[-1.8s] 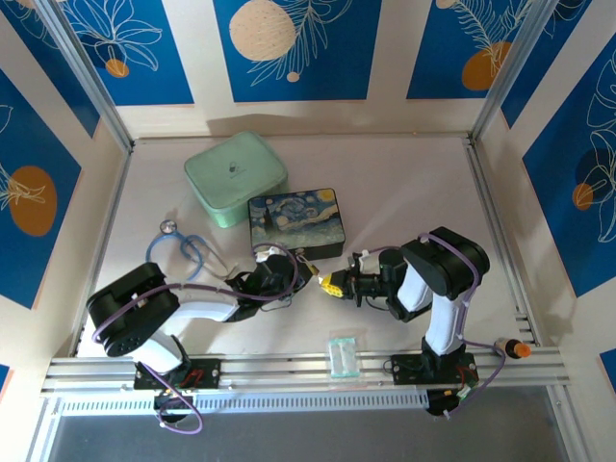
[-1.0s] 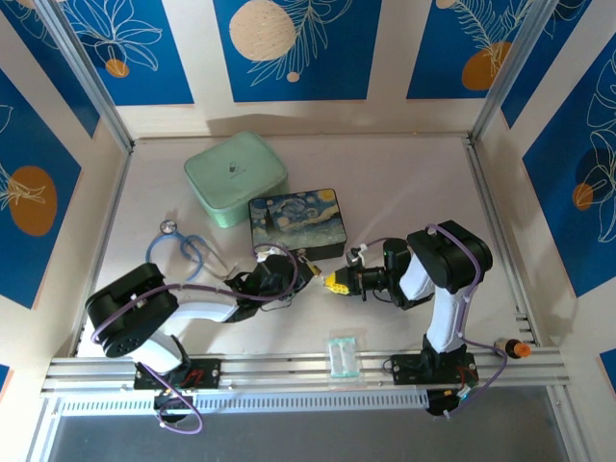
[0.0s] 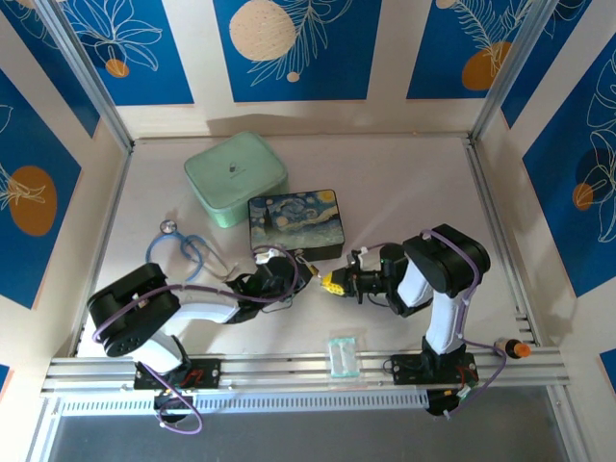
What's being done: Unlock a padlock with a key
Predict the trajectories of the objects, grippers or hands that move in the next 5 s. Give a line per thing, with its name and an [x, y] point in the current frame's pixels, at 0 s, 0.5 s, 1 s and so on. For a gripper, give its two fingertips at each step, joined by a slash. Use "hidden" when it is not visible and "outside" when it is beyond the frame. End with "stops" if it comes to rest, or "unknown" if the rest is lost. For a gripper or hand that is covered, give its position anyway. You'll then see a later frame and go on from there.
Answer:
small metal key: [322, 279] [325, 284] [329, 288] [334, 300] [349, 312] stops
left gripper: [312, 269]/[306, 274] [314, 272]/[308, 277] [315, 275]/[310, 280] [313, 271]/[316, 280] [309, 267]/[319, 277] [308, 269]/[319, 278] [310, 275]/[321, 284] [314, 286]/[325, 295] [315, 292]/[325, 301] stops
right gripper: [323, 278]/[321, 283] [326, 282]/[324, 286] [328, 285]/[326, 290] [334, 297]/[332, 303] [348, 308]/[347, 314] [352, 305]/[358, 313] [351, 298]/[362, 308] [350, 297]/[357, 306] [348, 308]/[351, 315] stops

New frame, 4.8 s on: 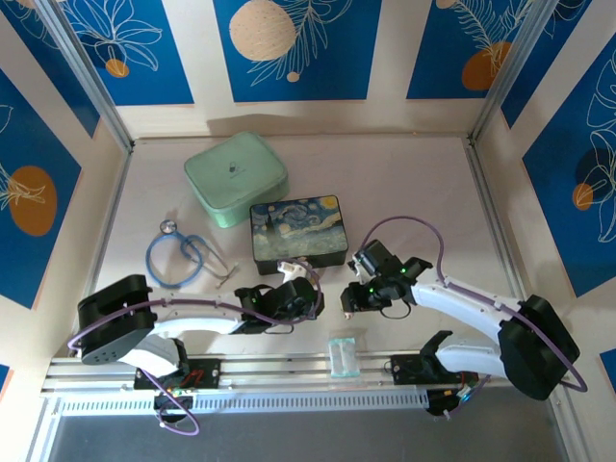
small metal key: [348, 315] hidden hidden hidden [334, 306] [332, 309] [336, 316] [336, 317] hidden hidden hidden
left gripper: [313, 294]/[322, 302] [313, 294]/[323, 302] [314, 294]/[323, 302] [314, 290]/[322, 299] [315, 279]/[320, 289] [310, 279]/[315, 289] [302, 285]/[307, 293] stops
right gripper: [346, 307]/[352, 312] [344, 308]/[350, 313] [343, 310]/[347, 315] [341, 309]/[344, 314] [334, 301]/[334, 306] [330, 304]/[331, 309] [332, 309]/[339, 315] [332, 308]/[344, 315] [331, 309]/[341, 315] [329, 311]/[340, 320] [329, 314]/[340, 321]

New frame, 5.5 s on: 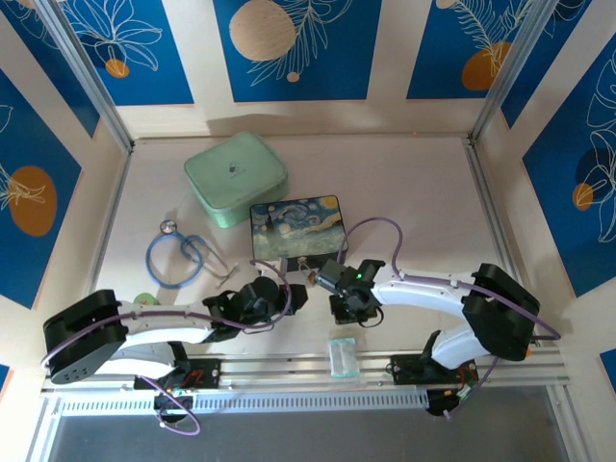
small metal key: hidden hidden hidden hidden [334, 305] [324, 306] [323, 301] [320, 299] [306, 276] [296, 257] [294, 254]
left gripper: [303, 287]/[308, 295] [303, 287]/[308, 295] [303, 287]/[308, 295] [306, 283]/[310, 292] [311, 276]/[316, 284] [317, 275]/[321, 283] [319, 281]/[322, 287] [319, 282]/[322, 288] [304, 262]/[306, 269] [292, 245]/[295, 252] [290, 241]/[293, 248]
right gripper: [336, 314]/[340, 319] [335, 315]/[338, 319] [333, 316]/[337, 319] [337, 311]/[340, 315] [334, 305]/[336, 309] [325, 308]/[327, 312] [322, 303]/[324, 306] [319, 301]/[321, 304] [307, 276]/[307, 280] [296, 256]/[296, 261] [295, 253]/[294, 258]

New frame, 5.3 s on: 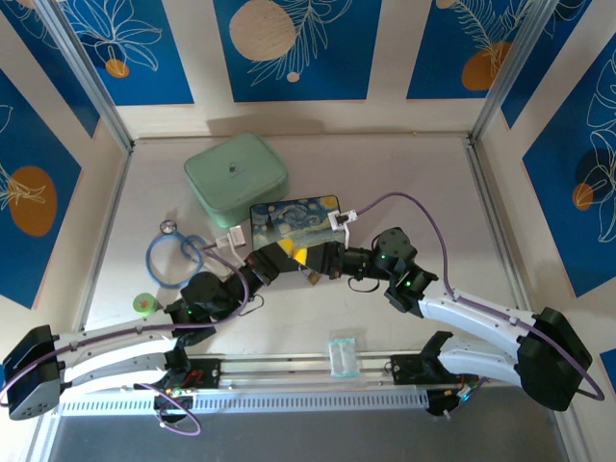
small metal key: [294, 254] [293, 256] [293, 256] [312, 263] [331, 270] [341, 280] [340, 283] [339, 285] [337, 288] [333, 291] [327, 290]
left gripper: [290, 240]/[293, 247] [292, 242]/[295, 249] [292, 242]/[295, 249] [293, 250]/[297, 258] [295, 259]/[299, 268] [308, 272]/[318, 280] [313, 273]/[322, 282] [316, 274]/[314, 281] stops
right gripper: [295, 253]/[294, 258] [294, 254]/[293, 259] [294, 254]/[293, 259] [313, 263]/[312, 268] [332, 271]/[331, 276] [340, 279]/[340, 284] [340, 283]/[340, 288] [339, 285]/[339, 289] [337, 287]/[336, 292] [335, 291]/[333, 295] [329, 289]/[327, 294]

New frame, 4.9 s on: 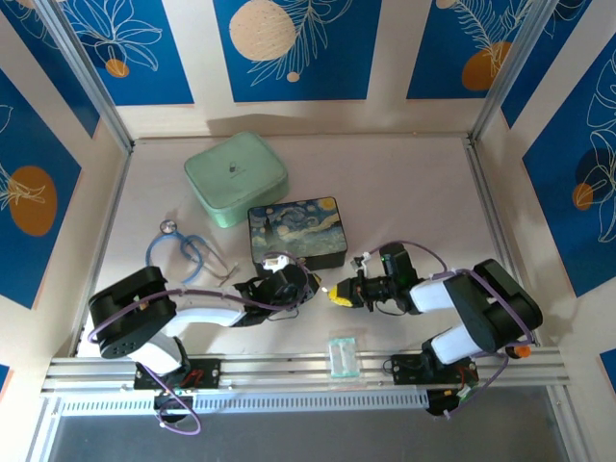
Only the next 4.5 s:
small metal key: [326, 291] [328, 285] [328, 285] [327, 285] [327, 282] [327, 281] stops
right gripper: [329, 291]/[327, 295] [330, 284]/[328, 289] [330, 284]/[328, 289] [329, 284]/[327, 289] [329, 281]/[327, 286] [329, 280]/[327, 285] [328, 278]/[326, 283] stops

